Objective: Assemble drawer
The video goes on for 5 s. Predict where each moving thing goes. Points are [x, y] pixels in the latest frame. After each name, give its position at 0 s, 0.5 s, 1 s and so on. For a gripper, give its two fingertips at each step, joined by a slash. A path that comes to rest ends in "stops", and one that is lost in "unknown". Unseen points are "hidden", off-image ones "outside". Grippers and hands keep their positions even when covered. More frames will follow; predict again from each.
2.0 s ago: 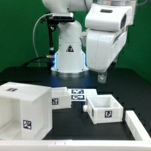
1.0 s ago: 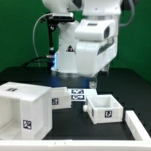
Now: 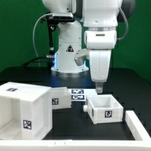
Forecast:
white drawer tray with knob: [104, 109] [104, 109] [103, 108] [100, 105] [97, 102] [94, 100] stops
gripper: [99, 91]/[99, 83] [99, 96]/[96, 89] [97, 107]/[96, 99] [96, 104]/[96, 103] [91, 94]/[91, 94] [88, 94]/[88, 94] [89, 97]/[88, 91] [89, 84]/[91, 77] [89, 84]/[91, 77] [96, 81]/[99, 76] [91, 88]/[95, 81]

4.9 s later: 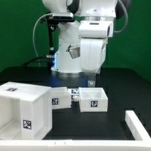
gripper: [93, 85]/[96, 80] [103, 91]/[105, 85] [91, 110]/[95, 100] [106, 112]/[109, 100] [88, 114]/[92, 101] [90, 115]/[94, 101] [59, 122]/[65, 109] [61, 124]/[68, 111] [61, 121]/[70, 109] [57, 127]/[65, 113] [48, 122]/[56, 110]

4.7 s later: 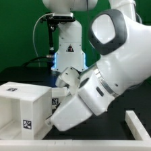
large white drawer housing: [23, 112] [23, 112] [23, 112] [23, 113] [23, 114] [24, 105] [26, 93] [27, 88] [37, 73] [42, 79] [62, 90]
gripper: [52, 123]/[60, 111] [45, 120]/[54, 109] [47, 121]/[55, 110] [40, 122]/[49, 110] [44, 118]/[47, 113] [45, 116]/[45, 115] [50, 90]/[51, 89] [48, 84]/[49, 84] [68, 58]/[68, 58] [67, 62]/[68, 62] [77, 70]/[78, 69]

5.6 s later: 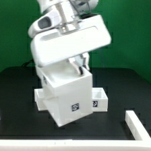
large white drawer housing: [66, 91] [70, 92] [77, 97] [80, 104] [78, 105] [78, 105] [78, 105] [78, 105] [78, 103] [82, 104] [97, 107]
gripper: [82, 73]/[83, 73] [85, 73]/[86, 73] [95, 81]/[96, 81] [98, 84]/[99, 84] [86, 87]/[108, 82] [89, 80]/[115, 76] [86, 84]/[112, 81] [84, 89]/[109, 86] [94, 88]/[98, 87] [103, 88]/[105, 87] [127, 90]/[128, 90]

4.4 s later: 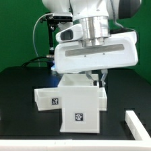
large white drawer housing: [80, 103] [94, 106] [108, 109] [114, 112] [117, 114] [120, 116] stops
gripper: [98, 87]/[100, 87] [128, 90]/[129, 90] [127, 90]/[128, 90] [136, 96]/[137, 96] [137, 99]/[138, 99] [141, 99]/[143, 99] [140, 100]/[142, 99] [124, 96]/outside [119, 63]/[148, 58] [106, 67]/[134, 64] [89, 68]/[115, 66]

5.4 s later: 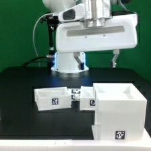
white drawer tray: [53, 98] [53, 98] [53, 98] [53, 98] [53, 98] [53, 98] [53, 98] [53, 98] [54, 98] [54, 98] [49, 96]
gripper: [83, 69]/[108, 67] [59, 75]/[82, 75] [44, 83]/[66, 81] [46, 83]/[67, 82] [57, 85]/[78, 84] [55, 87]/[74, 86] [52, 88]/[72, 87] [51, 94]/[70, 94] [52, 96]/[70, 96] [56, 96]/[68, 96] [62, 96]/[63, 96]

